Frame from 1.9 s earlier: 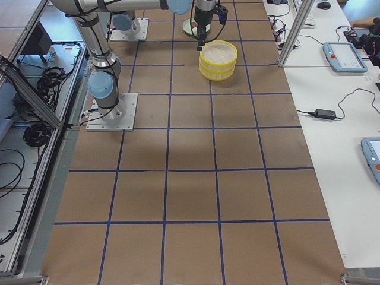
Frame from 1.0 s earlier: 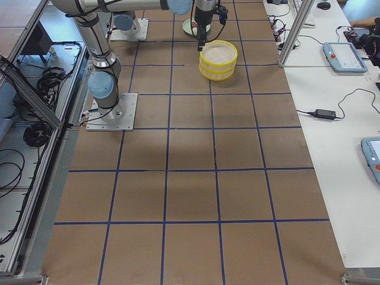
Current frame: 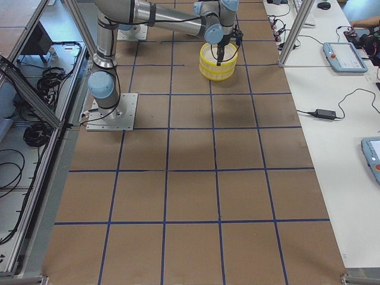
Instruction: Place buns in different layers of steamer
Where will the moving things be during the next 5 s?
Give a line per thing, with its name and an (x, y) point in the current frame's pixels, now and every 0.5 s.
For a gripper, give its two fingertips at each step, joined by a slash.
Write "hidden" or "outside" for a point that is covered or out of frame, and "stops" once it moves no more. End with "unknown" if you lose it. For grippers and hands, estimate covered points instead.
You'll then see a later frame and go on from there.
yellow steamer layer with white liner: (218, 56) (219, 56) (220, 56) (222, 55) (224, 64) (226, 84) (226, 88) (225, 89) (225, 88) (223, 76) (220, 63)
right gripper: (218, 65)/(219, 60) (217, 69)/(217, 64) (219, 69)/(220, 65) (222, 68)/(222, 65) (225, 76)/(225, 74) (229, 96)/(229, 93) (228, 100)/(228, 98) (227, 101)/(227, 99) (226, 100)/(226, 98) (221, 87)/(222, 85) (216, 73)/(217, 70)
left gripper: (201, 21)/(201, 16) (201, 26)/(201, 21) (201, 26)/(201, 22) (201, 26)/(201, 22) (202, 23)/(202, 19) (204, 18)/(205, 14) (207, 26)/(207, 22) (209, 36)/(209, 33) (212, 41)/(212, 37) (207, 35)/(207, 31) (200, 29)/(200, 25)

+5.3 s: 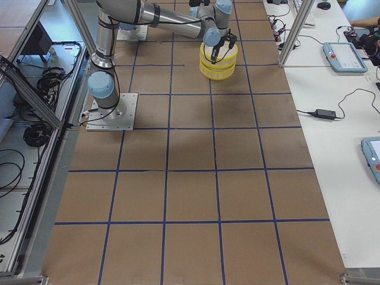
brown bun: hidden hidden hidden hidden hidden hidden (216, 31) (219, 43) (219, 49) (215, 53) (211, 55)
right gripper: (213, 64)/(214, 61) (214, 65)/(214, 63) (214, 67)/(215, 64) (214, 65)/(215, 62) (213, 64)/(214, 59) (210, 56)/(211, 51) (204, 44)/(205, 39) (208, 46)/(209, 41) stops
left gripper: (195, 26)/(195, 21) (195, 27)/(195, 23) (195, 27)/(195, 23) (198, 24)/(198, 21) (200, 21)/(200, 18) (206, 23)/(206, 19) (216, 32)/(217, 28) (220, 42)/(220, 38) (223, 41)/(223, 36) (222, 35)/(222, 30) (220, 27)/(220, 23)

